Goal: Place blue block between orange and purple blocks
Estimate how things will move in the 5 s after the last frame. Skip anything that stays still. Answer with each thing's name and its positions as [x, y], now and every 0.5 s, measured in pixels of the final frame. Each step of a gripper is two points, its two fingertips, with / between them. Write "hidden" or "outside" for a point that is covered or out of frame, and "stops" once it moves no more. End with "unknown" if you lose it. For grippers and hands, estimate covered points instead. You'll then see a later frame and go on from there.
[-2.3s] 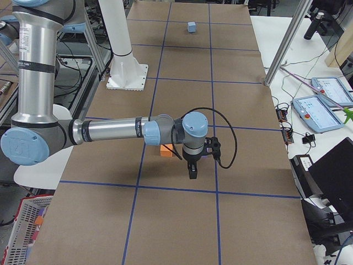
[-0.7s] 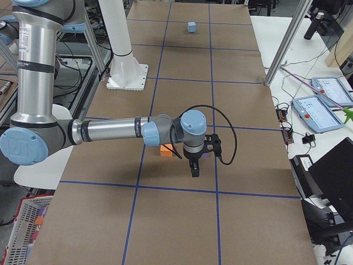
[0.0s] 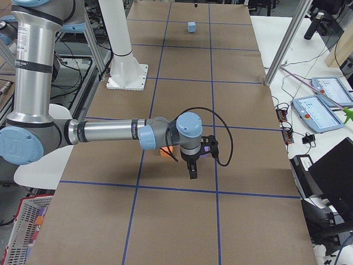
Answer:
light blue block: [191, 27] [191, 27] [191, 27] [191, 27] [191, 27] [191, 28] [192, 45] [193, 62] [193, 74] [193, 76] [192, 77]
robot's left gripper: [194, 6]/[194, 9] [189, 19]/[190, 23] [189, 22]/[190, 27] [190, 25]/[191, 30] [190, 28]/[190, 31] [191, 29]/[191, 31] [199, 37]/[198, 40] [196, 60]/[195, 64] [192, 76]/[191, 80] [195, 70]/[194, 78] [208, 42]/[205, 49]
robot's right gripper: [189, 157]/[193, 175] [189, 158]/[193, 176] [189, 158]/[193, 176] [189, 158]/[192, 176] [189, 158]/[193, 176] [189, 158]/[193, 176] [189, 158]/[192, 176] [188, 158]/[192, 177] [189, 157]/[193, 175] [191, 145]/[196, 163] [204, 106]/[209, 123]

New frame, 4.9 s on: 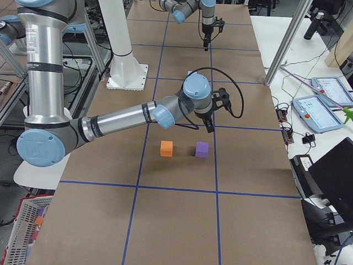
light blue block: [192, 77] [192, 77] [192, 77] [192, 77] [192, 77] [192, 77] [194, 76] [200, 77] [200, 95] [193, 124] [188, 141]
robot's left gripper: [206, 46]/[203, 54] [215, 21]/[211, 28] [213, 4]/[210, 10] outside outside outside outside outside outside stops
robot's right gripper: [203, 113]/[210, 130] [203, 79]/[205, 94] [200, 64]/[200, 76] [196, 62]/[195, 71] [193, 67]/[191, 76] [192, 73]/[190, 80] [192, 75]/[192, 80] [200, 75]/[200, 81] [205, 94]/[207, 101] [192, 123]/[193, 131] [189, 138]/[188, 147]

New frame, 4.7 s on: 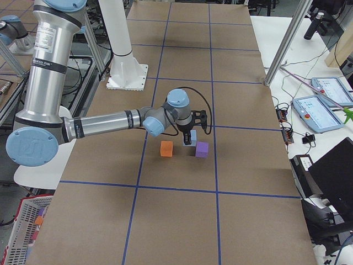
light blue block: [190, 138] [187, 143] [184, 149] hidden hidden hidden hidden hidden hidden hidden hidden
robot's right gripper: [189, 133]/[190, 142] [187, 140]/[186, 149] [183, 146]/[182, 155] [183, 146]/[182, 157] [182, 140]/[182, 155] [186, 152]/[188, 169] [189, 162]/[191, 181] [186, 165]/[187, 184] stops

